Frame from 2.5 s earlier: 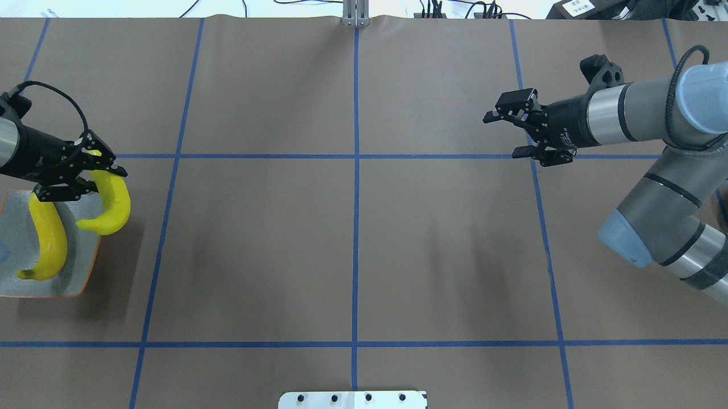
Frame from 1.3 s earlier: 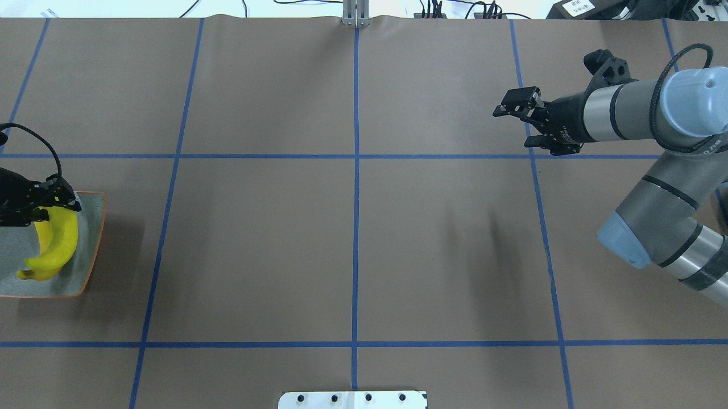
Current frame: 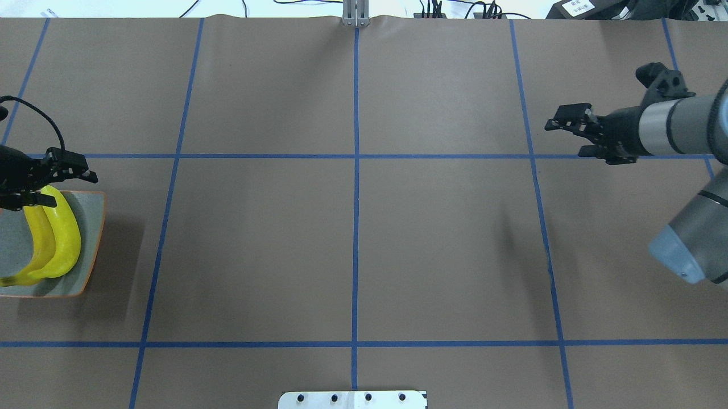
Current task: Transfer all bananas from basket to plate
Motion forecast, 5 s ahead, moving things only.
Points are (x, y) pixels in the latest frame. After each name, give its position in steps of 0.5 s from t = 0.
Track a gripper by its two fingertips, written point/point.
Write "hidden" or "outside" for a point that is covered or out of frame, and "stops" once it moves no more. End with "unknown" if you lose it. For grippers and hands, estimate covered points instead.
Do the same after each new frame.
robot's left gripper: (56, 202)/(95, 180) (84, 177)/(121, 155) (94, 169)/(130, 148) (95, 168)/(131, 146) (96, 167)/(132, 144) (97, 166)/(132, 142) (98, 163)/(133, 138) stops
robot's right gripper: (549, 127)/(579, 151) (669, 151)/(708, 166) outside outside outside outside outside outside outside outside outside

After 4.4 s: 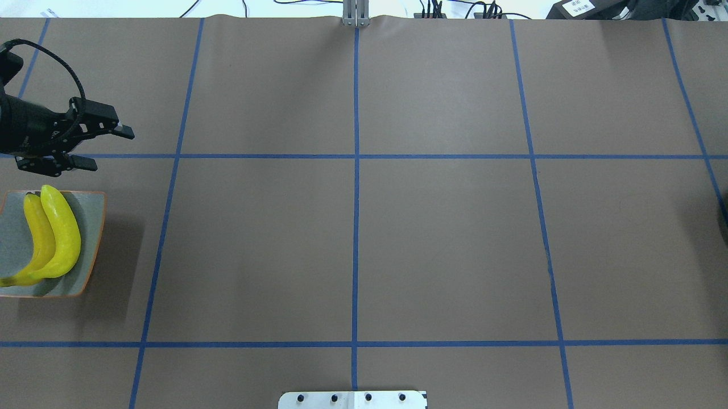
yellow banana: hidden hidden hidden hidden (665, 119) (530, 135) (447, 148) (408, 155) (375, 161) (351, 164) (338, 166)
robot's left gripper: (97, 164)/(131, 135) (98, 164)/(131, 135) (101, 163)/(134, 134) (109, 159)/(142, 129) (156, 140)/(186, 105) (204, 135)/(234, 97) (238, 140)/(269, 100) (274, 146)/(305, 104) (304, 149)/(337, 106) (316, 144)/(349, 99) (319, 143)/(352, 98)
robot's right gripper: outside outside outside outside (680, 118)/(701, 121) (520, 130)/(540, 135) (433, 146)/(453, 151) (392, 154)/(413, 159) (355, 159)/(377, 164) (334, 164)/(355, 170) (327, 164)/(349, 170)

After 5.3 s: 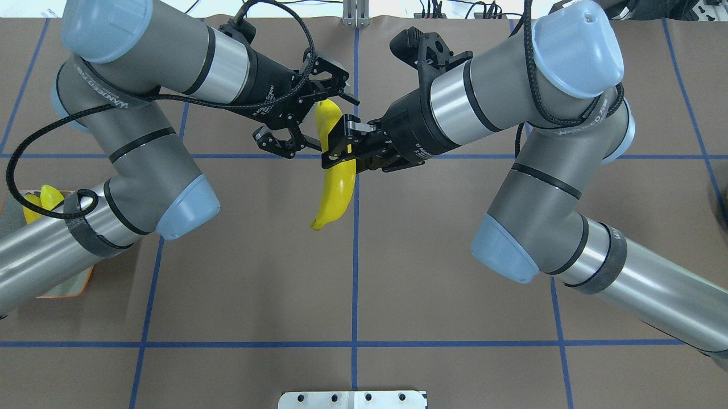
yellow banana: (336, 166) (337, 166) (345, 167) (339, 167) (282, 169) (186, 178) (111, 199) (63, 225) (47, 231) (53, 234) (61, 235)
robot's left gripper: (323, 145)/(355, 102) (337, 137)/(353, 115) (338, 136)/(352, 117) (334, 136)/(347, 117) (284, 140)/(296, 122) (176, 141)/(187, 124) (118, 169)/(131, 156) (69, 194)/(86, 186) (51, 199)/(70, 192) (62, 210)/(80, 203) (61, 216)/(79, 209)
robot's right gripper: (325, 163)/(347, 169) (325, 162)/(347, 168) (324, 159)/(356, 169) (330, 154)/(375, 169) (389, 152)/(428, 168) (457, 138)/(493, 157) (506, 132)/(540, 152) (521, 131)/(555, 151) (523, 132)/(557, 151) stops

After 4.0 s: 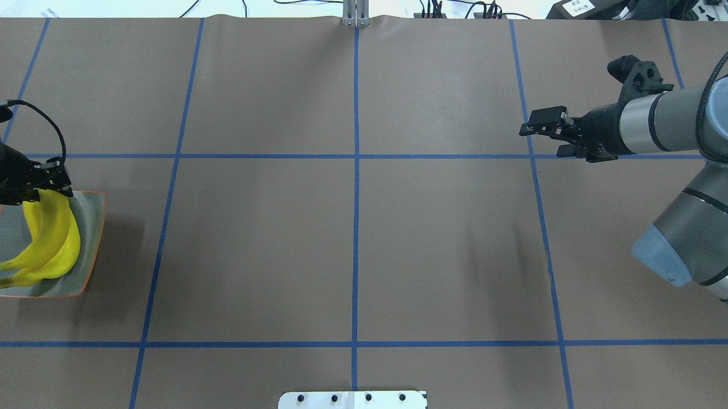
yellow banana: (45, 232) (54, 234) (62, 235) (70, 237) stops
robot's left gripper: (51, 200)/(70, 193) (62, 211)/(81, 204) (60, 216)/(79, 209) (44, 217)/(90, 200) (70, 192)/(114, 175) (94, 176)/(138, 159) (100, 174)/(143, 156) stops
robot's right gripper: (523, 132)/(557, 151) (525, 133)/(559, 153) (526, 134)/(560, 154) (528, 134)/(562, 154) (587, 143)/(623, 159) (684, 159)/(727, 170) (727, 166)/outside outside outside outside outside

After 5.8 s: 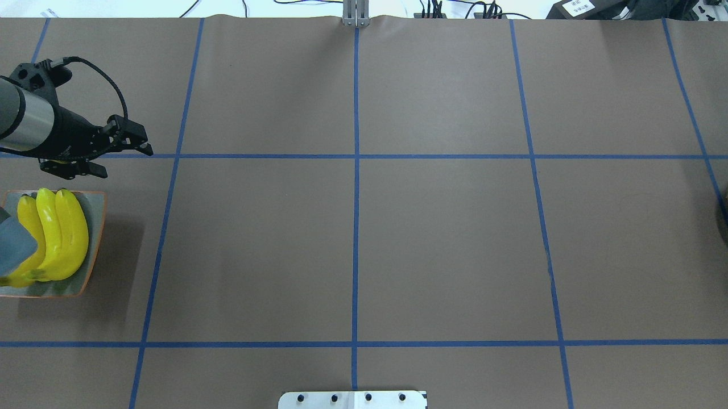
robot's left gripper: (107, 172)/(149, 152) (109, 170)/(151, 150) (113, 168)/(154, 147) (114, 168)/(155, 146) (114, 168)/(155, 146) (116, 167)/(156, 144) (119, 166)/(158, 143) (122, 165)/(160, 140) stops

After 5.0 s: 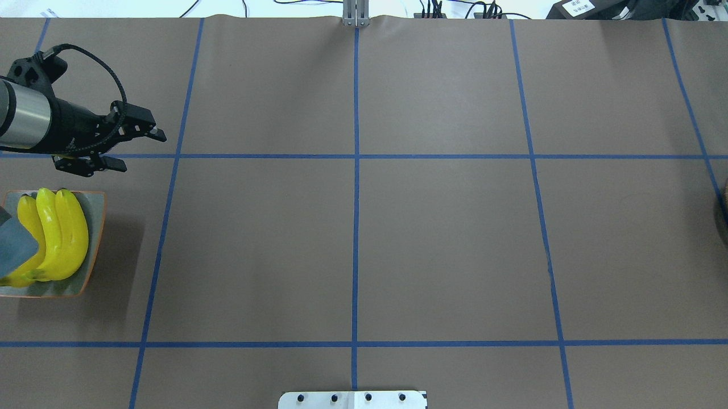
yellow banana: hidden hidden hidden hidden (723, 145) (686, 121) (595, 99) (521, 83) (468, 73) (436, 71) (417, 74)
robot's left gripper: (126, 165)/(163, 138) (128, 166)/(164, 140) (130, 168)/(166, 141) (133, 167)/(170, 141) (148, 162)/(183, 133) (196, 158)/(228, 124) (248, 157)/(276, 115) (296, 150)/(319, 102) (327, 138)/(341, 84) (336, 124)/(340, 68) (349, 125)/(348, 68)
robot's right gripper: outside outside outside outside outside (702, 69)/(721, 78) (610, 59)/(626, 72) (548, 46)/(562, 63) (504, 38)/(514, 57) (460, 45)/(468, 66) (436, 48)/(443, 70)

